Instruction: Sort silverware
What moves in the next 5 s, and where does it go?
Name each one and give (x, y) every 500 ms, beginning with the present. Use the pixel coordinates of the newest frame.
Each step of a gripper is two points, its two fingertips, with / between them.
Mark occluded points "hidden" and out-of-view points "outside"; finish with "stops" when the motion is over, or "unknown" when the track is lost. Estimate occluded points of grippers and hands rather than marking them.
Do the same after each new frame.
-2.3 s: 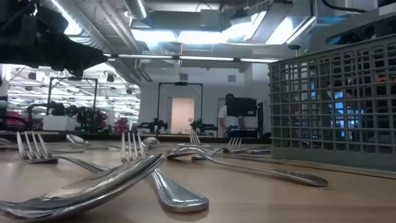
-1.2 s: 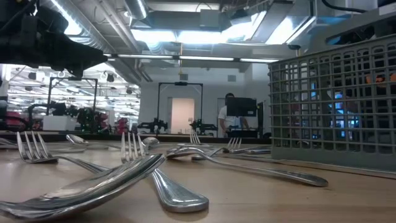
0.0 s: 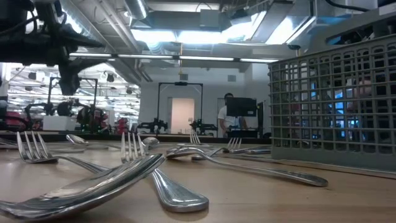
silver fork: (69, 159) (69, 159) (69, 159) (69, 159) (69, 159) (68, 158) (71, 148) (72, 133) (72, 97) (160, 55) (241, 33)
silver fork: (158, 174) (158, 174) (158, 174) (158, 174) (158, 174) (159, 174) (163, 169) (160, 173) (155, 183) stops
robot's left gripper: (108, 57)/(106, 45) (122, 27)/(117, 13) (137, 21)/(127, 0) (97, 102)/(87, 89) (82, 150)/(62, 148) (84, 164)/(71, 165) (87, 158)/(86, 158) (79, 134)/(78, 134) (75, 104)/(75, 104) (215, 15)/(215, 15) (248, 38)/(247, 39)
robot's right gripper: (307, 66)/(307, 66) (307, 65)/(307, 65) (307, 61)/(307, 61) (307, 60)/(307, 60) (307, 60)/(307, 60) (307, 54)/(307, 55) (311, 33)/(311, 34) (314, 30)/(314, 31) (314, 35)/(313, 35) (312, 38)/(311, 39) (311, 40)/(311, 40)

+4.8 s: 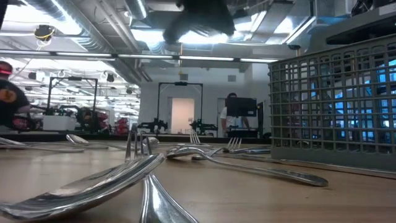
silver fork: (225, 30) (265, 39) (264, 64) (267, 68) (277, 98) (287, 93) stops
robot's left gripper: (235, 34)/(235, 35) (252, 32)/(251, 34) (258, 49)/(255, 53) (268, 37)/(261, 49) (271, 28)/(266, 40) (256, 10)/(259, 13) (223, 41)/(231, 30) (160, 87)/(160, 86) (143, 55)/(142, 52) (143, 52)/(146, 47) (145, 68)/(148, 66)
robot's right gripper: (311, 39)/(311, 40) (311, 41)/(311, 41) (311, 44)/(311, 45) (311, 48)/(311, 48) (311, 48)/(311, 48) (312, 46)/(311, 47) (318, 24)/(318, 25) (296, 39)/(296, 40) (283, 43)/(290, 46) (291, 72)/(302, 73) (292, 96)/(303, 95)

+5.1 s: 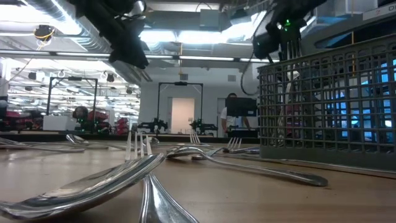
robot's right gripper: (299, 101)/(310, 100) (304, 133)/(316, 132) (304, 144)/(317, 144) (304, 144)/(316, 143) (304, 144)/(316, 143) (312, 150)/(316, 150) (305, 142)/(306, 142) (280, 121)/(281, 122) (242, 68)/(242, 68) (233, 24)/(234, 24) outside

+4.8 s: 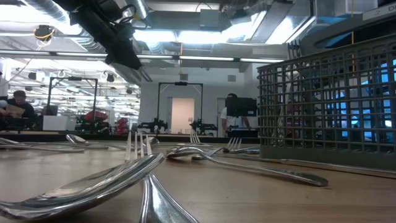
silver spoon: hidden hidden (337, 4) (348, 25) (329, 52) (308, 76) stops
robot's left gripper: (138, 69)/(140, 67) (138, 69)/(140, 67) (138, 69)/(140, 67) (137, 70)/(140, 67) (137, 70)/(140, 67) (153, 58)/(154, 53) (119, 65)/(119, 58) (65, 68)/(61, 61) (19, 95)/(15, 89) outside outside
robot's right gripper: outside outside outside (313, 14)/(315, 17) (317, 16)/(320, 22) outside outside outside outside outside outside

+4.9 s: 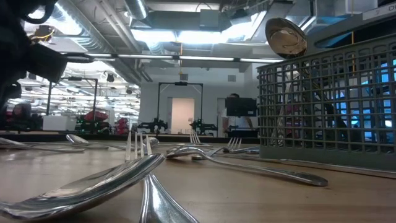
silver fork: (34, 148) (34, 148) (40, 131) (78, 68) hidden (239, 46) (256, 22) (268, 15) (274, 21) (275, 41) (277, 72)
robot's left gripper: outside outside outside (120, 50)/(120, 50) outside (236, 38)/(236, 39) (253, 17)/(252, 18) outside/(265, 2) (279, 16)/(278, 18) (277, 17)/(276, 18) (272, 37)/(270, 42)

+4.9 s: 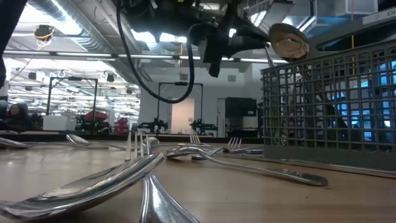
silver fork: (272, 68) (297, 90) stops
robot's left gripper: (272, 38)/(270, 42) (277, 15)/(274, 28) (225, 6)/(228, 10) (177, 58)/(179, 56) (158, 74)/(160, 71) (147, 80)/(149, 79) (139, 83)/(141, 82) stops
robot's right gripper: outside outside outside (315, 31)/(321, 33) (308, 80)/(314, 82) (307, 118)/(313, 120) (308, 138)/(315, 139) (315, 150)/(321, 150) (317, 151)/(318, 151) (305, 135)/(306, 135) (278, 84)/(278, 84)

